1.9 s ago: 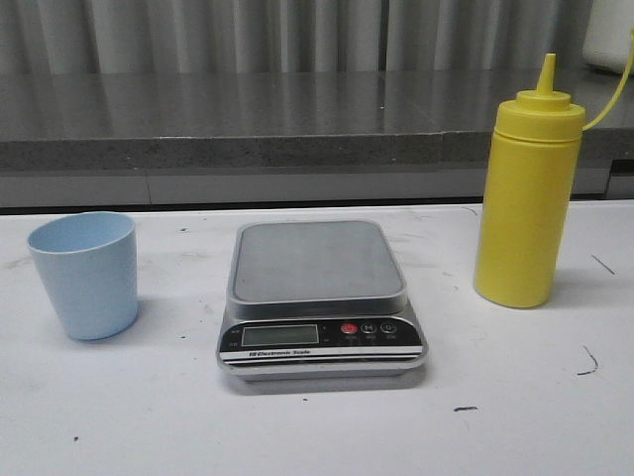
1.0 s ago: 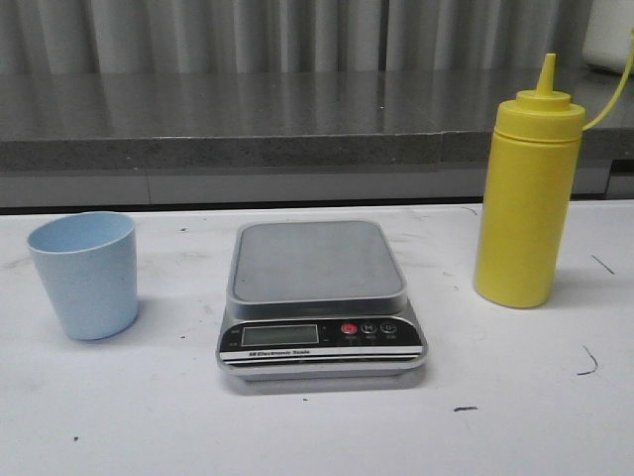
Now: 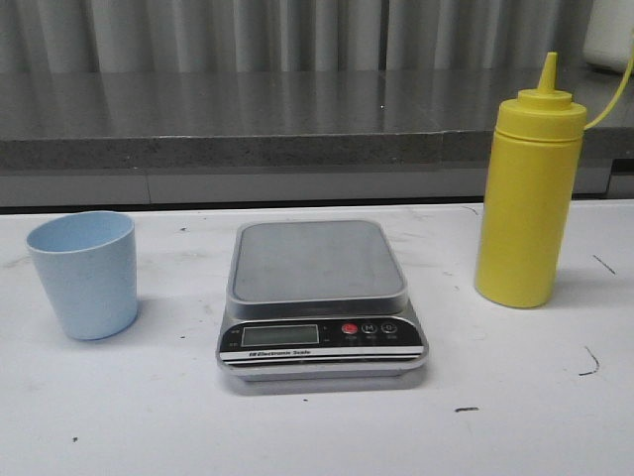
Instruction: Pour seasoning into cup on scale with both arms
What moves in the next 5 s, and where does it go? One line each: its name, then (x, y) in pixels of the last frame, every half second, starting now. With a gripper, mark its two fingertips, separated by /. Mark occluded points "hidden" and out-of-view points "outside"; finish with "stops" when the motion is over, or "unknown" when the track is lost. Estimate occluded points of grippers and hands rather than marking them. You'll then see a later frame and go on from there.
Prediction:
light blue cup: (86, 275) (86, 275) (86, 275) (86, 275) (86, 275) (86, 275) (88, 262) (128, 199) (266, 153) (299, 206) (302, 206)
robot's left gripper: outside outside outside outside (7, 115)/(78, 119) (113, 243)/(168, 264) (123, 285)/(131, 289) (173, 182)/(175, 183) (319, 156)/(321, 156) (340, 212)/(344, 214) (328, 161)/(377, 179)

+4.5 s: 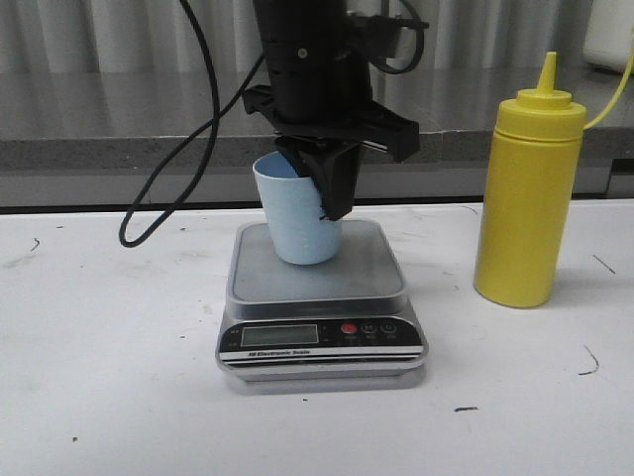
robot's left gripper: (340, 212)/(344, 214) (328, 163)/(376, 181) (338, 55)/(352, 57) (122, 77)/(122, 77) outside outside stops
robot's right gripper: outside outside outside outside outside outside outside (586, 136)/outside (505, 250)/(583, 244) (487, 248)/(561, 245) (475, 241)/(545, 247)

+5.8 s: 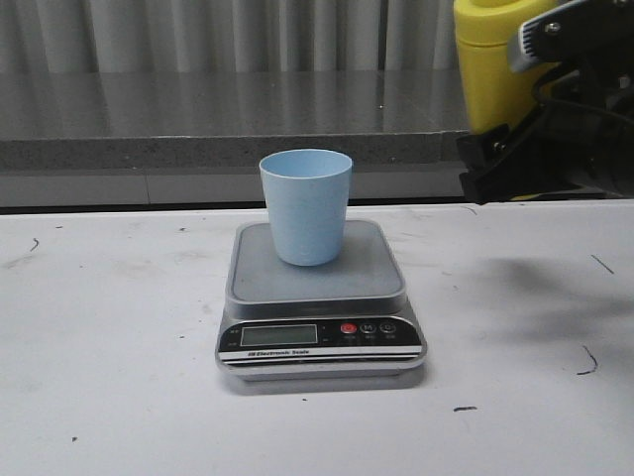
yellow squeeze bottle: (508, 86) (459, 76) (451, 63) (470, 48) (510, 56) (528, 127) (531, 195) stops
robot's right gripper: (465, 150)/(523, 125) (447, 135)/(462, 76) (429, 90)/(427, 30) (445, 70)/(493, 30) (449, 97)/(507, 105) (477, 216)/(538, 215) (475, 245)/(534, 244) (466, 246)/(537, 245) (548, 290)/(616, 284) outside outside

